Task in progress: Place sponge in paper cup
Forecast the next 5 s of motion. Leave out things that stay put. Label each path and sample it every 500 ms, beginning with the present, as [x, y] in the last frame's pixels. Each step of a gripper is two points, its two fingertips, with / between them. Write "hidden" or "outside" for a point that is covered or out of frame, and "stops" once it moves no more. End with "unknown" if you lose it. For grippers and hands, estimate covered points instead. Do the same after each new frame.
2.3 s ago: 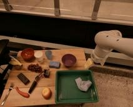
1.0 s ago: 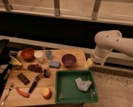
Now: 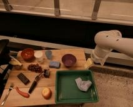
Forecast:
robot's right gripper: [87, 68]/[102, 64] [79, 64]/[93, 60] [66, 60]/[79, 59] [64, 59]/[77, 59] [60, 63]/[73, 62] [55, 64]/[68, 64] [52, 63]/[64, 63] [50, 63]/[63, 63] [48, 65]/[60, 63] [50, 64]/[61, 63] [51, 64]/[62, 63]

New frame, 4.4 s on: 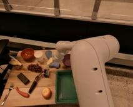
blue sponge: [55, 65] [55, 65] [55, 65] [54, 65] [53, 65] [51, 66] [50, 65] [49, 62] [49, 59] [50, 56] [49, 51]
robot's right gripper: [49, 64]/[61, 63] [51, 64]/[62, 63] [51, 64]/[62, 64] [51, 64]/[62, 64] [53, 64]/[61, 64] [56, 64]/[57, 64] [56, 65]/[57, 65] [55, 60]/[56, 60] [54, 56]/[55, 56] [56, 54]/[57, 54] [56, 48]/[56, 48]

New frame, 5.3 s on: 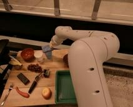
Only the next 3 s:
blue sponge: [47, 49] [41, 47] [39, 49] [37, 51] [36, 53] [37, 53] [38, 53]
robot's right gripper: [54, 46]/[54, 46] [48, 44]/[49, 44] [44, 46]/[44, 46] [42, 48]/[43, 48] [40, 50]/[44, 49] [38, 50]/[49, 49] [39, 49]/[51, 48]

